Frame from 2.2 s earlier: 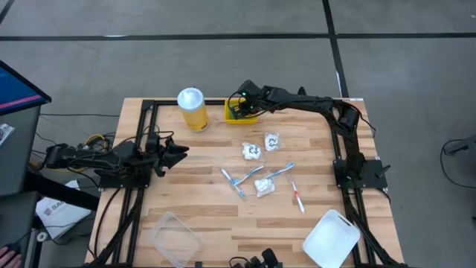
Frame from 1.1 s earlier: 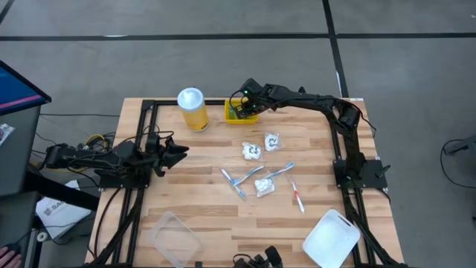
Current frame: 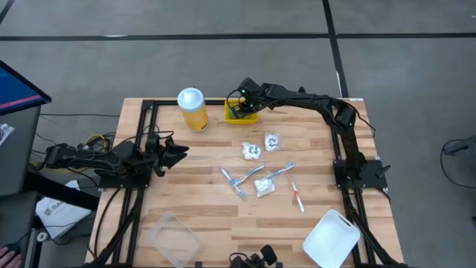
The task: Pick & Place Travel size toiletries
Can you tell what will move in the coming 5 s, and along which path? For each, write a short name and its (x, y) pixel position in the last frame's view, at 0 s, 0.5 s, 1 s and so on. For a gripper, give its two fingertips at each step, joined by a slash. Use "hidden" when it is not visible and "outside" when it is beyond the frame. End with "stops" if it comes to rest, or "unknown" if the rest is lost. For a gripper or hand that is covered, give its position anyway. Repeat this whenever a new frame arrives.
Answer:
red and white toothbrush: (297, 195) (297, 195) (297, 195) (297, 195) (297, 195) (297, 195) (297, 193) (297, 187) hidden (326, 227) hidden
robot's right gripper: (242, 110)/(246, 108) (240, 109)/(246, 107) (238, 109)/(246, 105) (236, 97)/(243, 92) (275, 127)/(282, 119) (290, 176)/(298, 170) (293, 192)/(299, 185) (294, 184)/(294, 184) (306, 194)/(306, 193) (319, 228)/(319, 228) (327, 241)/(327, 241)

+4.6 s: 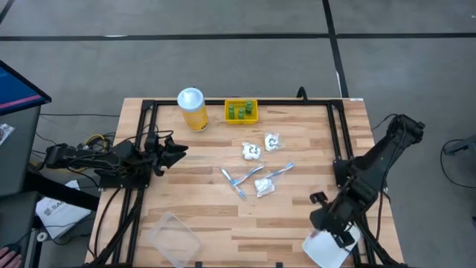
red and white toothbrush: (326, 227) hidden hidden hidden hidden (325, 242) stops
blue and white toothbrush: (278, 172) (278, 172) (278, 172) (278, 172) (278, 172) (278, 172) (278, 172) (278, 172) (279, 162) (280, 152) (302, 191)
robot's right gripper: (320, 230)/(320, 230) (326, 242)/(326, 242) (325, 244)/(324, 242) (325, 247)/(322, 241) (319, 236)/(314, 223) (287, 182)/(283, 169) (283, 175)/(278, 164) (279, 176)/(276, 168) (277, 171)/(277, 170) (277, 155)/(277, 155) (306, 201)/(306, 201)

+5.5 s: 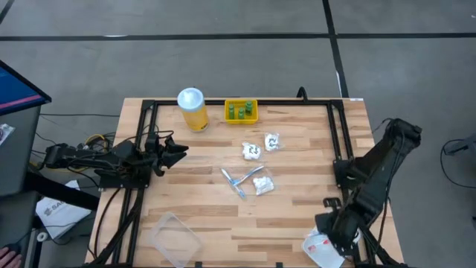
blue and white toothbrush: (325, 231) hidden hidden (329, 243) (329, 243) (329, 243) (329, 243) (329, 243) (329, 243) (329, 243) hidden
blue and white toothbrush: (248, 175) (248, 175) (248, 175) (248, 175) (248, 175) (248, 175) (249, 172) (252, 165) (255, 158) (283, 179) hidden
robot's right gripper: (330, 235)/(330, 234) (335, 242)/(335, 240) (333, 243)/(332, 240) (332, 246)/(328, 235) (284, 196)/(280, 182) (245, 176)/(240, 164) (246, 185)/(240, 175) (239, 180)/(238, 178) (239, 167)/(238, 166) (264, 181)/(264, 179) (316, 232)/(315, 229)

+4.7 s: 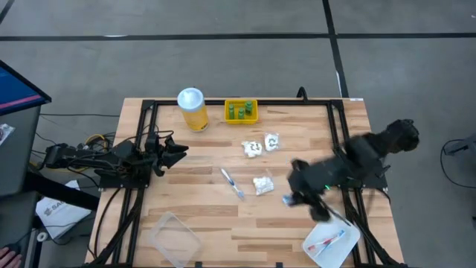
blue and white toothbrush: (301, 195) hidden hidden hidden (327, 240) stops
blue and white toothbrush: (233, 183) (233, 183) (233, 183) (233, 183) (233, 183) (233, 183) (233, 183) hidden hidden hidden (252, 202)
robot's right gripper: (288, 204)/(287, 202) (327, 243)/(326, 240) (336, 258)/(335, 256) (327, 250)/(325, 247) (327, 253)/(323, 247) (313, 239)/(306, 224) (256, 202)/(258, 189) (232, 197)/(236, 186) (236, 200)/(240, 189) (241, 196)/(241, 196) (259, 200)/(259, 199)

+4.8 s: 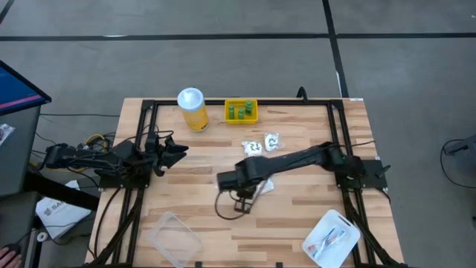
blue and white toothbrush: (231, 188) (283, 223) (304, 232) (325, 242) (331, 243) (327, 239) stops
robot's left gripper: (188, 148)/(186, 153) (188, 148)/(186, 153) (188, 148)/(186, 153) (188, 148)/(186, 153) (188, 148)/(185, 153) (187, 146)/(185, 151) (185, 144)/(182, 149) (182, 141)/(179, 146) stops
robot's right gripper: (244, 194)/(244, 193) (292, 218)/(292, 218) (336, 237)/(336, 237) (344, 237)/(344, 236) (338, 240)/(337, 239) (340, 237)/(338, 235) (339, 238)/(333, 228) (298, 209)/(298, 198) (268, 180)/(274, 174) stops

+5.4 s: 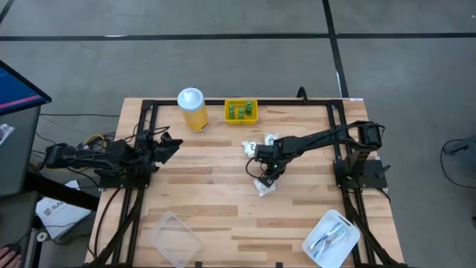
clear packet with white contents: (265, 185) (255, 171) (251, 175) (250, 179) (246, 180) (244, 181) (242, 181) (207, 211) (183, 236) (181, 241) (181, 240)
robot's left gripper: (183, 141)/(179, 146) (202, 154)/(198, 161) (229, 166)/(225, 177) (240, 171)/(235, 182) (245, 176)/(240, 186) (244, 178)/(241, 183) (242, 179)/(242, 179) (209, 198)/(209, 198) (176, 240)/(176, 240) (171, 247)/(170, 250) (186, 218)/(183, 227)
robot's right gripper: (271, 178)/(272, 178) (258, 169)/(258, 169) (252, 174)/(252, 174) (251, 180)/(251, 180) (247, 181)/(247, 181) (246, 181)/(246, 181) (245, 181)/(245, 181) (252, 179)/(253, 173) (254, 179)/(254, 173) (253, 177)/(255, 169) (259, 155)/(265, 148)

